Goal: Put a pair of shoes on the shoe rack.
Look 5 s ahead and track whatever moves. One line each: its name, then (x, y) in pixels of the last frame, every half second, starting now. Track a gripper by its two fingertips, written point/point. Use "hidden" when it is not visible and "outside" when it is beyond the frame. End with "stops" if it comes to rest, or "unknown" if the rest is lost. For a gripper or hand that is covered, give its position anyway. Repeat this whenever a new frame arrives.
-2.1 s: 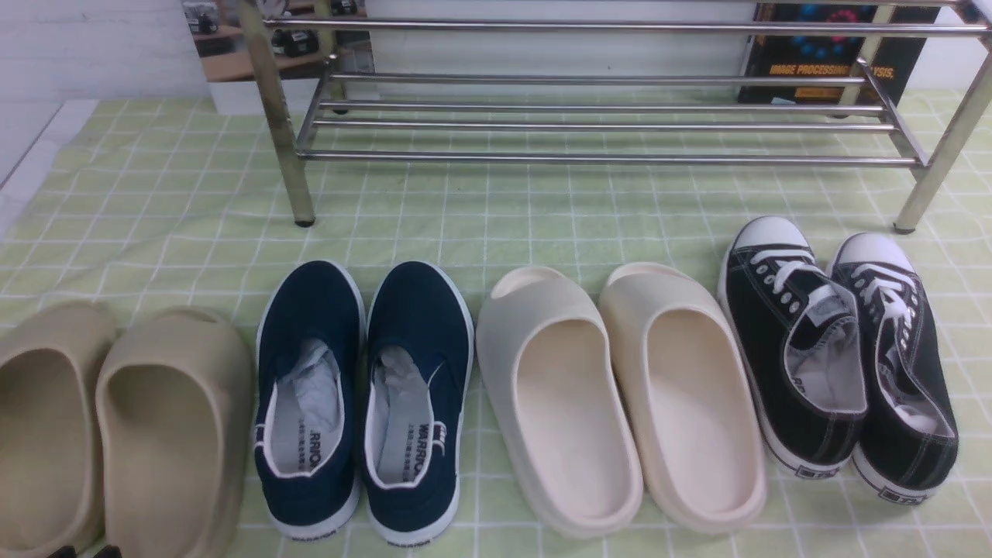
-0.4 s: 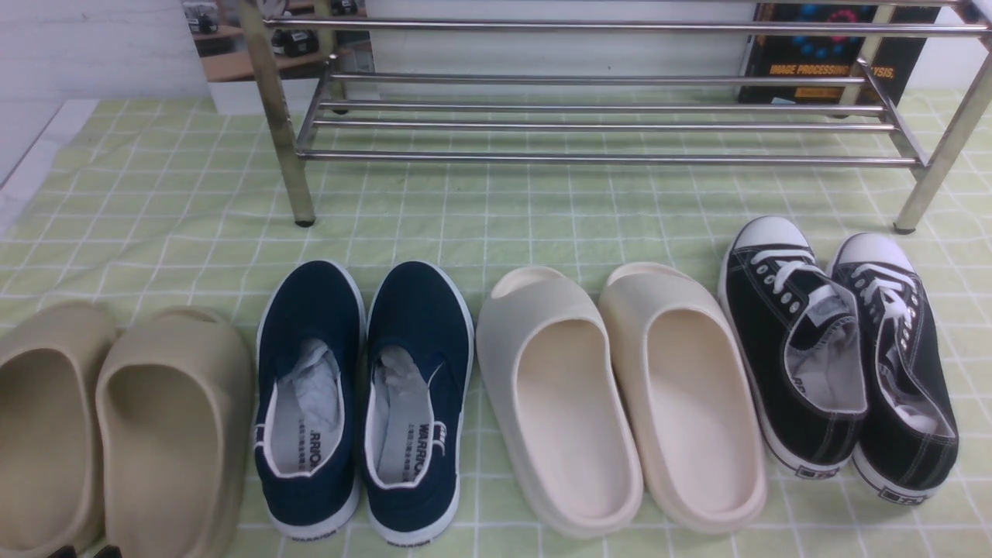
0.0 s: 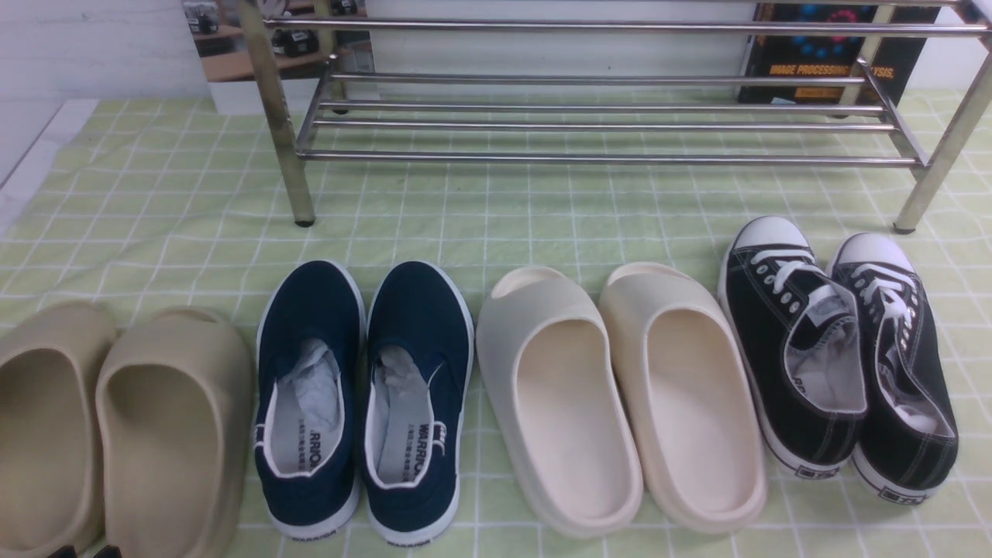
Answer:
black lace-up sneaker: (792, 349) (792, 349) (792, 349) (792, 349) (791, 349) (789, 349) (789, 349) (773, 291) (746, 194) (723, 129) (708, 115)
robot's right gripper: outside outside outside (796, 342)/(856, 331) (773, 377)/(796, 375) (752, 369)/(811, 368) (743, 354)/(800, 357) (763, 363)/(765, 363) (752, 203)/(754, 203) (696, 128)/(698, 127) (666, 113)/(706, 103)

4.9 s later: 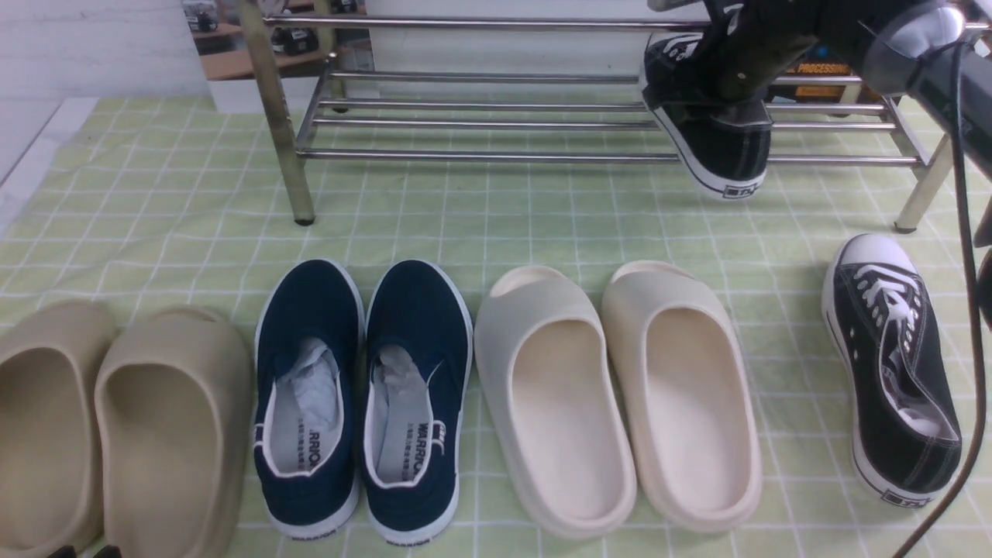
black lace-up sneaker: (896, 370) (896, 370) (896, 370) (923, 299) (883, 222) (827, 143) (797, 98) (804, 103) (806, 110) (804, 118) (804, 118)
robot's right gripper: (674, 114)/(701, 106) (722, 33)/(794, 18) (855, 363)/(934, 359) (909, 364)/(919, 362) (874, 168)/(885, 165) (782, 102)/(791, 101) (761, 96)/(808, 92) (786, 123)/(807, 120) (775, 105)/(799, 102) (801, 58)/(868, 53) outside

